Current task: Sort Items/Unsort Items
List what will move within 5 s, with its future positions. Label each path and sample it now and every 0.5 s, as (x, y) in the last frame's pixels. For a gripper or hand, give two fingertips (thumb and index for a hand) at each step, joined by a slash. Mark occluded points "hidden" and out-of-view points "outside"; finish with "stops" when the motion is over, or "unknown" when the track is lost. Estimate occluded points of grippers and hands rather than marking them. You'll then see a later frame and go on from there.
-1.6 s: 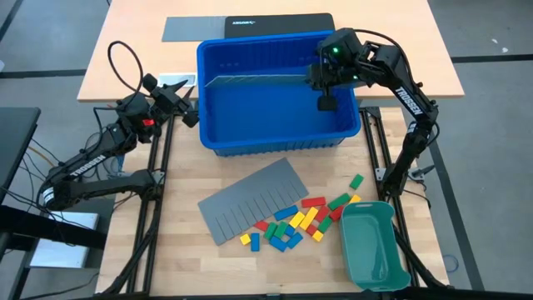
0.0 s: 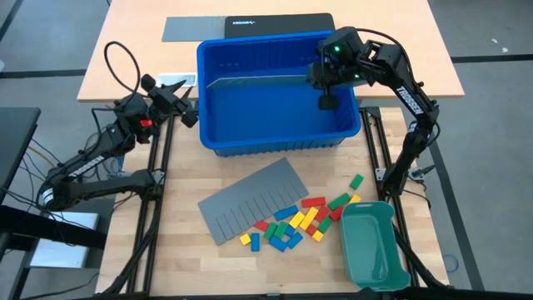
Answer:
long gray slotted divider: (277, 81) (277, 82) (276, 87) (277, 89) (277, 88) (277, 87) (282, 75) (289, 56) (288, 68) (286, 78) (286, 82)
hand on the right: outside outside (364, 298)/(369, 295) (354, 297)/(356, 287) (354, 297)/(356, 289) (353, 298)/(356, 290) outside outside outside outside outside
robot's left gripper: (187, 80)/(193, 86) (186, 80)/(192, 86) (190, 87)/(195, 93) (193, 88)/(197, 95) (209, 86)/(215, 96) (237, 86)/(240, 96) (241, 79)/(241, 79) (235, 70)/(236, 71) (234, 90)/(234, 90) (233, 94)/(233, 95) (233, 96)/(233, 97)
robot's right gripper: (307, 80)/(307, 80) (306, 81)/(306, 81) (302, 86)/(302, 86) (299, 87)/(299, 87) (299, 87)/(299, 87) (299, 88)/(299, 88) (300, 70)/(301, 67) (317, 75)/(317, 69) (313, 96)/(314, 91) (313, 98)/(313, 98) (312, 99)/(312, 99)

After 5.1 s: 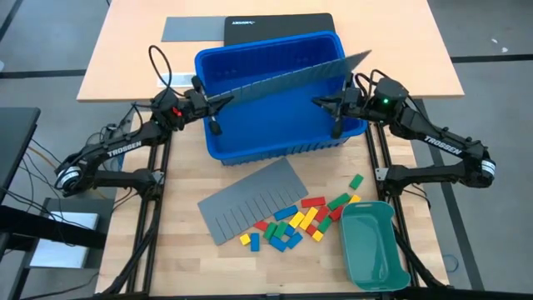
long gray slotted divider: (286, 83) (286, 83) (283, 82) (281, 80) (280, 78) (279, 78) (279, 78) (278, 76) (278, 68) (280, 71) (279, 74)
robot's left gripper: (234, 96)/(234, 96) (232, 97)/(232, 97) (226, 91)/(226, 92) (226, 86)/(226, 86) stops

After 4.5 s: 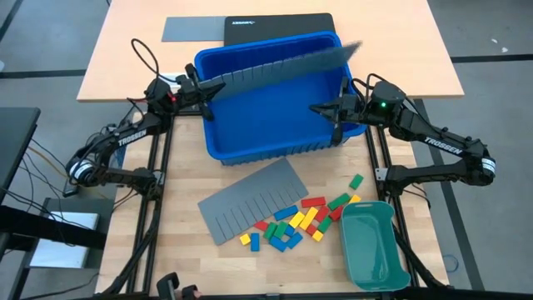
long gray slotted divider: (280, 71) (279, 74) (279, 77) (279, 78) (278, 79) (277, 82) (277, 83) stops
hand on the left: (198, 293)/(177, 292) (197, 293)/(176, 292) (196, 292)/(175, 292) (197, 291)/(177, 291) (198, 291)/(179, 290) (196, 280)/(164, 293) (191, 279)/(156, 287) outside outside outside outside
robot's left gripper: (225, 83)/(225, 83) (224, 83)/(224, 83) (224, 83)/(224, 83) (225, 84)/(225, 84) (226, 87)/(226, 87) (225, 85)/(227, 89) (223, 82)/(227, 90) (213, 79)/(217, 88) (205, 78)/(209, 86) (219, 75)/(219, 75) (237, 67)/(237, 68)
robot's right gripper: (309, 107)/(309, 107) (309, 107)/(309, 107) (309, 107)/(309, 107) (309, 107)/(309, 107) (310, 105)/(310, 105) (310, 104)/(310, 104) (310, 104)/(310, 104) (310, 105)/(310, 105) (303, 90)/(303, 90) (297, 66)/(297, 66) (298, 61)/(298, 61)

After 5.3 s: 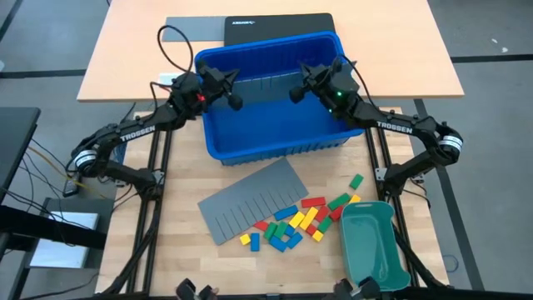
long gray slotted divider: (276, 87) (276, 91) (276, 96) (276, 99) stops
hand on the left: (217, 290)/(194, 297) (215, 291)/(190, 297) (214, 292)/(186, 297) (213, 292)/(184, 298) (217, 291)/(189, 294) (220, 289)/(192, 291) (220, 289)/(192, 290) (220, 289)/(192, 290) (218, 286)/(188, 289) (216, 287)/(182, 291) (217, 295)/(181, 298)
robot's left gripper: (240, 70)/(240, 70) (239, 78)/(239, 78) (238, 87)/(239, 87) (237, 91)/(237, 92) (240, 95)/(240, 95) (242, 96)/(242, 96) (242, 96)/(242, 96) (242, 96)/(242, 96) (242, 95)/(243, 95) (242, 84)/(242, 84) (249, 97)/(249, 98)
robot's right gripper: (301, 64)/(301, 64) (302, 71)/(302, 71) (302, 79)/(303, 79) (304, 81)/(304, 81) (304, 83)/(304, 83) (304, 84)/(304, 84) (306, 86)/(306, 86) (305, 87)/(305, 87) (302, 83)/(302, 83) (307, 75)/(307, 75) (300, 86)/(300, 86)

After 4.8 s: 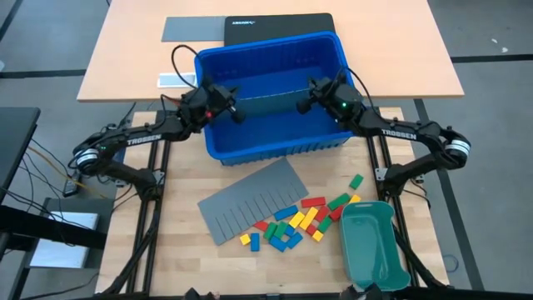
robot's left gripper: (243, 85)/(243, 86) (256, 122)/(256, 122) (255, 179)/(256, 179) (249, 225)/(249, 225) (255, 247)/(255, 247) (239, 242)/(241, 248) (231, 235)/(234, 246) (230, 235)/(233, 246) (228, 229)/(232, 239) (222, 222)/(223, 223) (225, 226)/(225, 226)
robot's right gripper: (305, 77)/(306, 77) (289, 105)/(290, 105) (283, 169)/(283, 169) (294, 207)/(294, 203) (299, 217)/(299, 213) (300, 218)/(299, 213) (300, 218)/(299, 213) (300, 218)/(300, 214) (300, 218)/(300, 214) (300, 218)/(300, 214) (303, 207)/(304, 203)

